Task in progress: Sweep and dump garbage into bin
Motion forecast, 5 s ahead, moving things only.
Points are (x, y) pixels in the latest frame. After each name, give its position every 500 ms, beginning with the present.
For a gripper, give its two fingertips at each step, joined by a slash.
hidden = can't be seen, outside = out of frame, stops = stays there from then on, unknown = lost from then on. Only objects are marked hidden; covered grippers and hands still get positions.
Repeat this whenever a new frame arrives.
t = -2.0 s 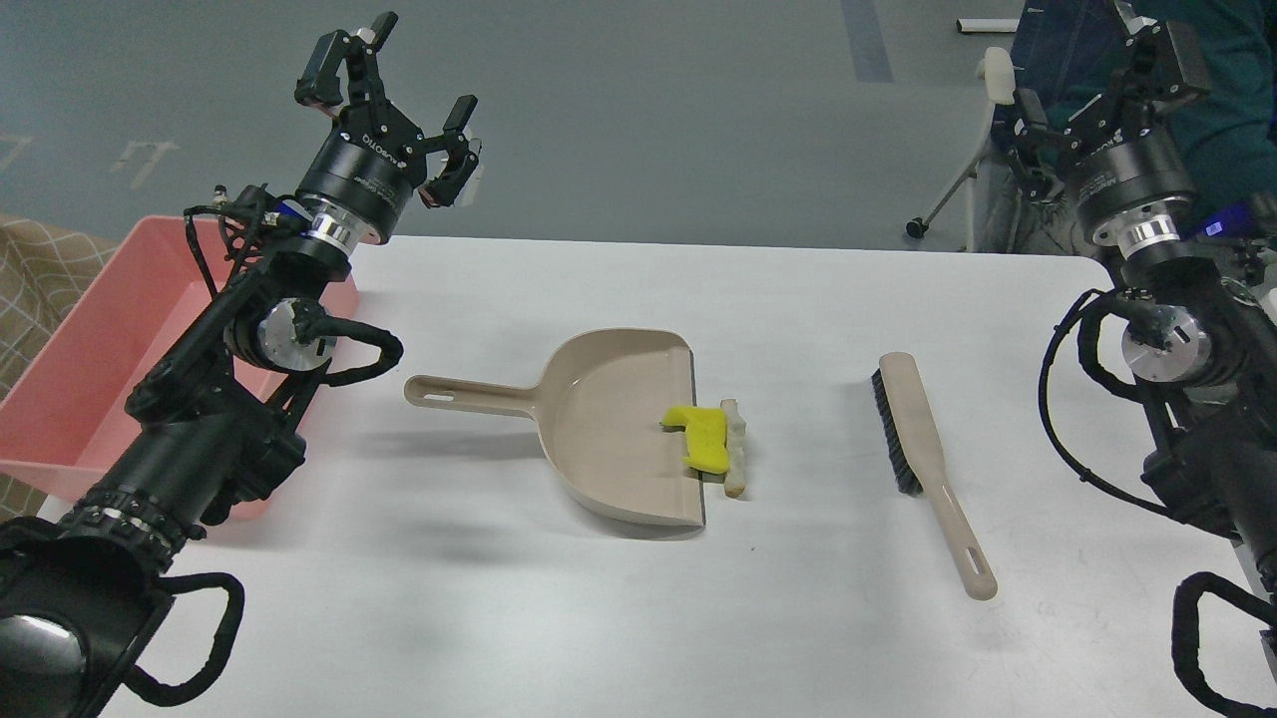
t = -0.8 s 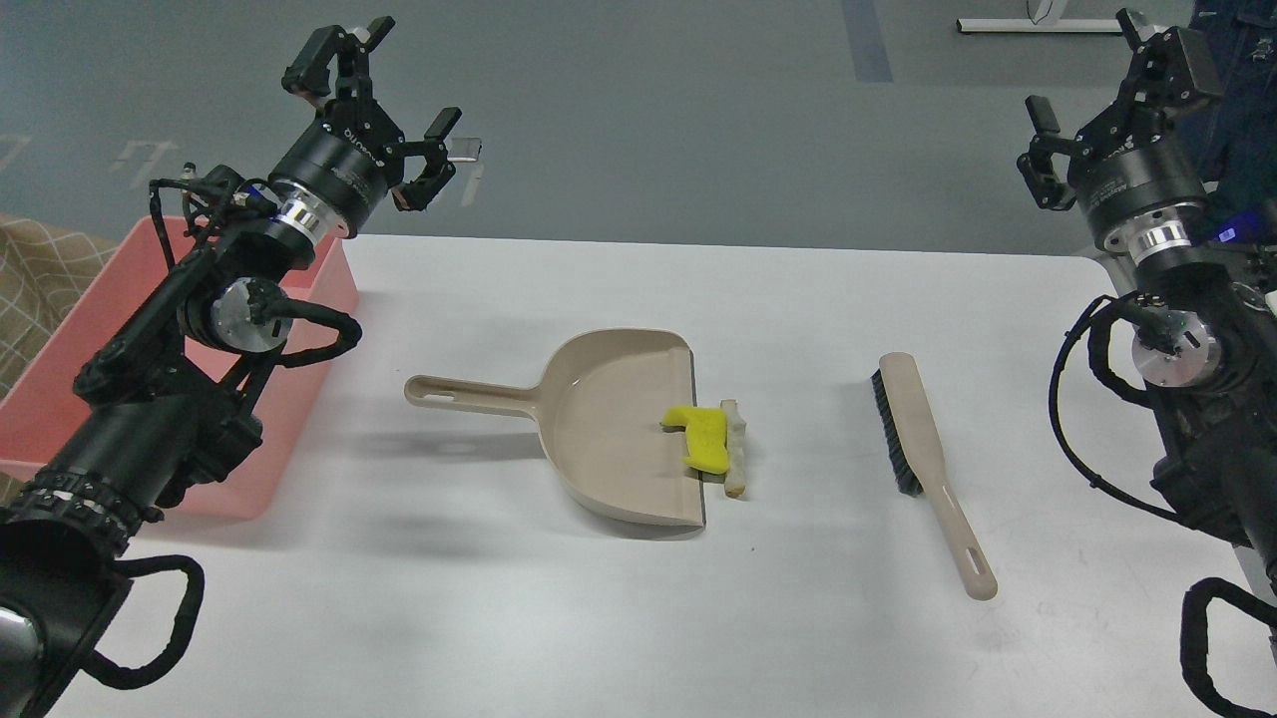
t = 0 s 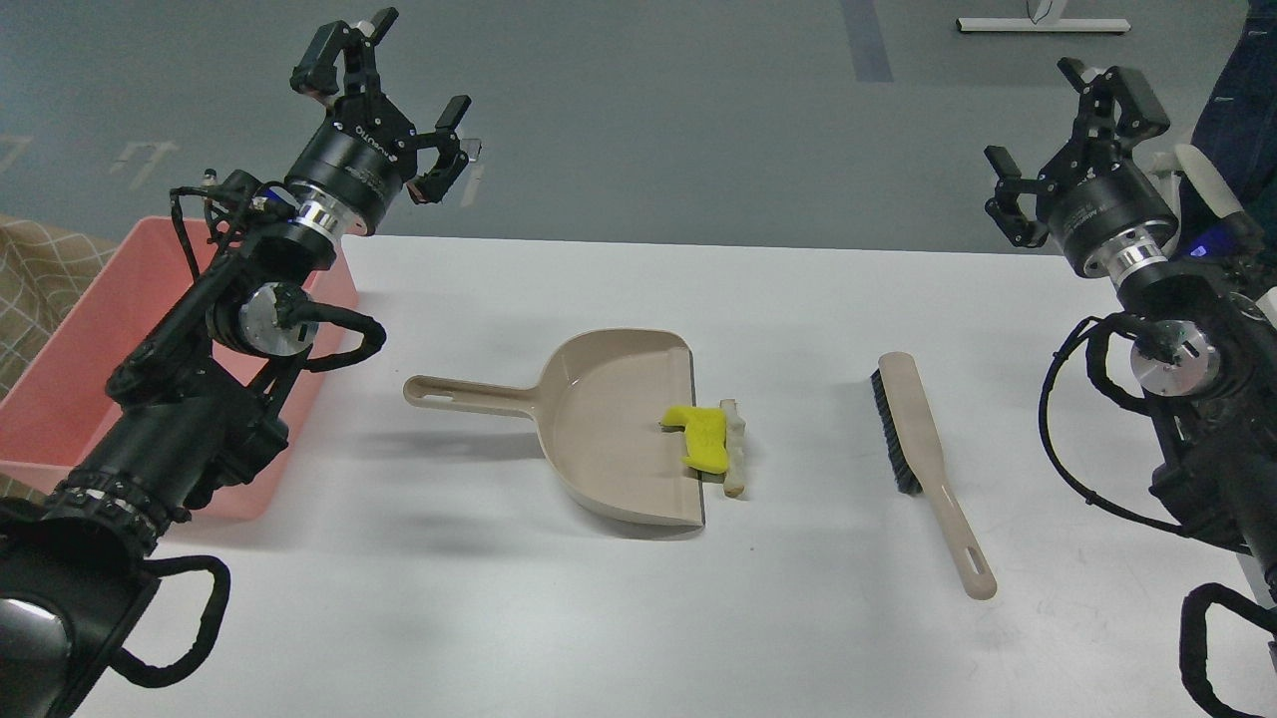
robot's left gripper: (390, 15)/(460, 95) (403, 20)/(473, 96) (426, 10)/(491, 91) (424, 80)/(443, 153) (425, 265)/(410, 300) (470, 434)/(442, 450) (468, 406)/(441, 433) (492, 380)/(466, 411) (479, 370)/(468, 386) (468, 372)/(468, 372) (470, 349)/(470, 349)
robot's right gripper: (1070, 60)/(997, 142) (1068, 61)/(995, 143) (1068, 61)/(996, 143) (1071, 54)/(998, 137) (1072, 58)/(999, 140) (1090, 61)/(1016, 143) (1100, 60)/(1025, 143) (1097, 60)/(1023, 142) (1100, 60)/(1026, 142) (1100, 57)/(1026, 140) (1053, 122)/(1041, 204)

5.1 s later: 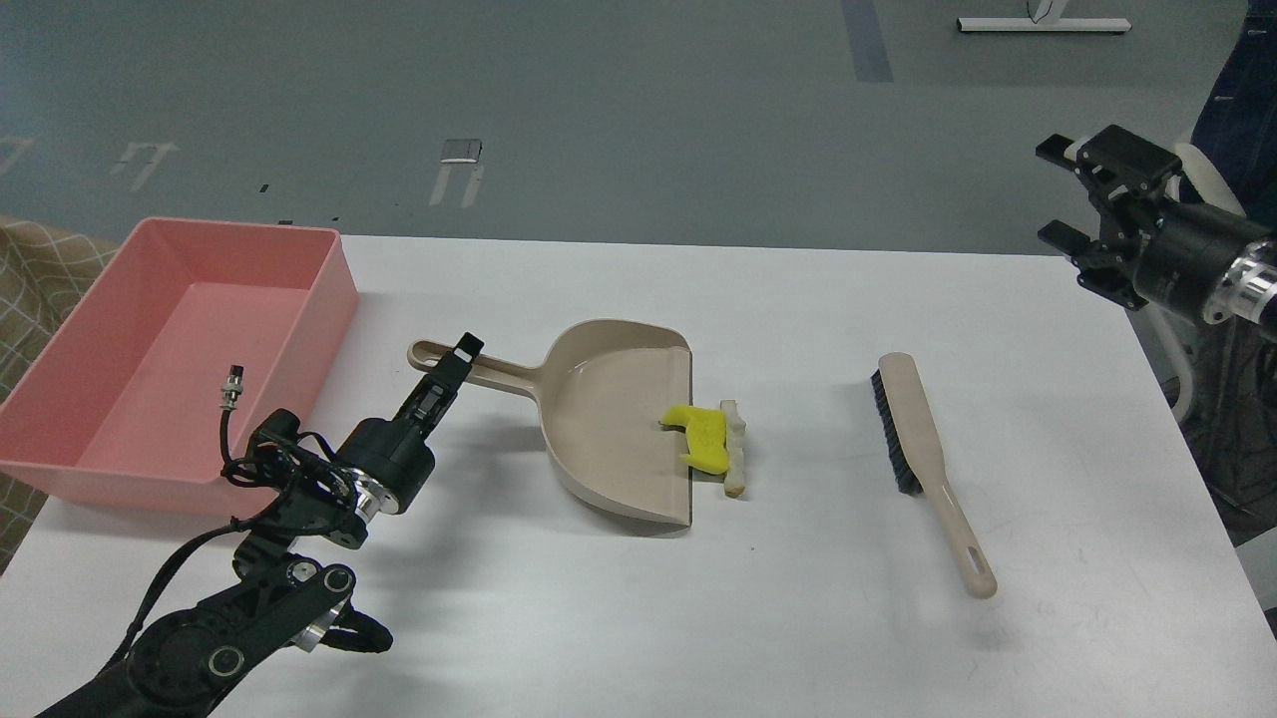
beige hand brush: (926, 461) (926, 461) (926, 461) (926, 461) (926, 461) (919, 451) (907, 440) (851, 470) (731, 457) (685, 406) (854, 295)
yellow and green sponge: (700, 437) (700, 437) (700, 437) (700, 437) (700, 437) (700, 437) (700, 437) (697, 437) (617, 443) (573, 441) (578, 421)
triangular bread slice: (734, 447) (734, 447) (734, 447) (734, 447) (734, 447) (734, 447) (734, 447) (734, 447) (655, 450) (609, 443) (610, 422)
robot's right gripper: (1050, 139)/(1045, 219) (1033, 381)/(1091, 414) (979, 482)/(1046, 498) (947, 515)/(996, 517) (928, 524)/(968, 525) (947, 526)/(957, 527) (939, 503)/(939, 503) (892, 534)/(892, 534) (754, 519)/(754, 519) (689, 475)/(689, 475) (858, 364)/(858, 364)

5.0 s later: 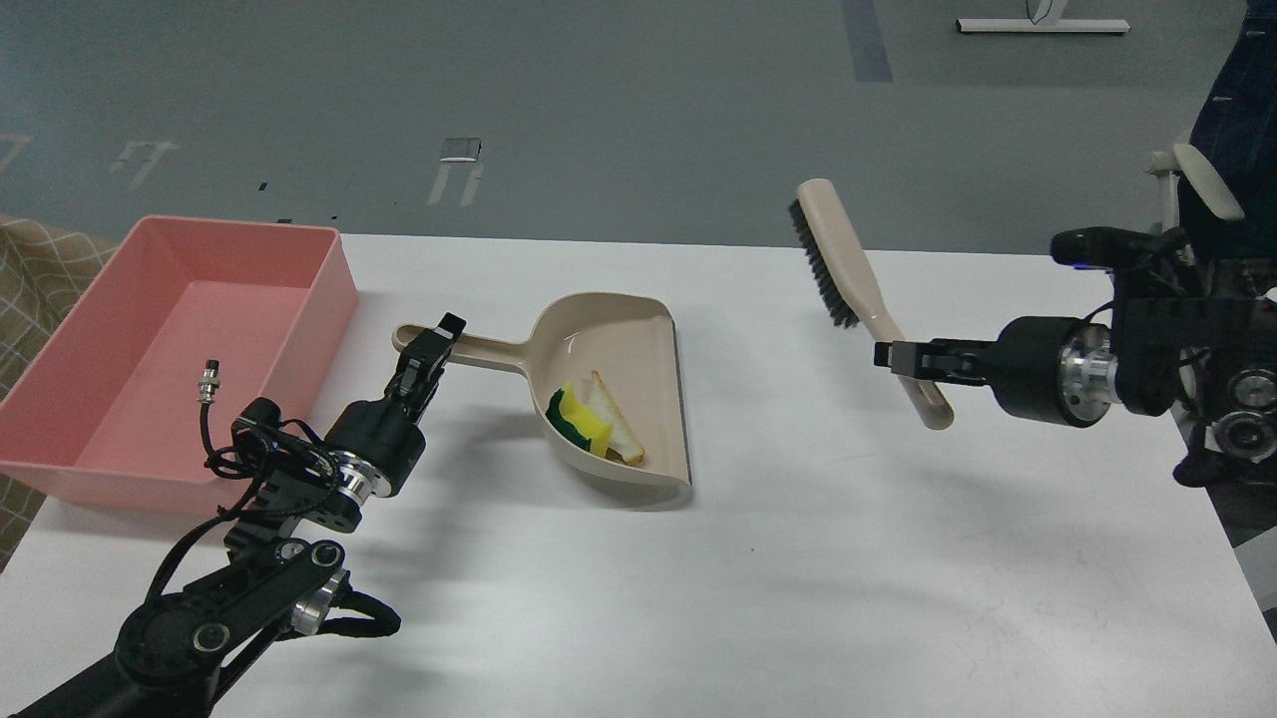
beige dustpan: (589, 389) (492, 271) (298, 193) (129, 221) (25, 239) (37, 179) (237, 104) (510, 236) (592, 339) (598, 402) (596, 410)
beige hand brush: (860, 291) (965, 353) (957, 394) (941, 406) (930, 413) (921, 414) (928, 411) (938, 411) (936, 419) (932, 427) (930, 428)
yellow and green sponge: (579, 421) (489, 310) (298, 235) (121, 280) (113, 343) (263, 359) (251, 385) hidden hidden (251, 385) (251, 385)
triangular bread slice: (611, 421) (527, 307) (345, 229) (176, 265) (127, 325) (210, 377) (210, 377) hidden (210, 377) stops
robot's left gripper: (455, 328)/(455, 328) (363, 228)/(363, 228) (57, 152)/(57, 152) outside outside outside outside (372, 139)/(372, 139) (454, 265)/(454, 265) (480, 316)/(480, 316) (484, 319)/(458, 362)
robot's right gripper: (870, 361)/(870, 361) (992, 426)/(992, 426) (983, 458)/(983, 458) (970, 471)/(970, 471) (954, 472)/(955, 472) (941, 472)/(942, 472) (949, 470)/(950, 470) (962, 470)/(963, 470) (960, 476)/(962, 476) (955, 486)/(956, 487) (951, 486)/(953, 486)

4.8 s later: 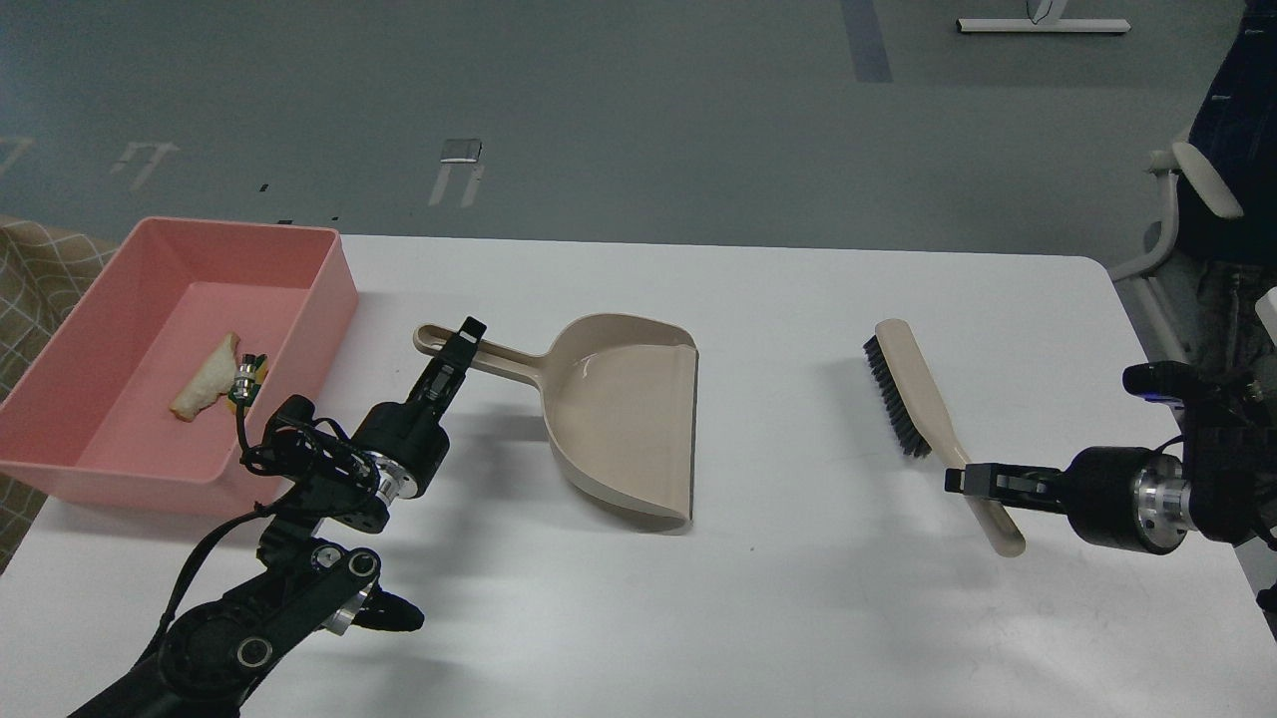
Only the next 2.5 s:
robot's left gripper: (482, 318)/(457, 360) (498, 342)/(471, 380) (498, 385)/(472, 420) (488, 405)/(464, 437) (426, 401)/(412, 428) outside/(253, 72)
robot's right gripper: (955, 486)/(956, 486) (950, 489)/(953, 490) (942, 491)/(957, 496) (935, 484)/(996, 508) (1063, 303)/(1113, 351) (1188, 34)/(1175, 125)

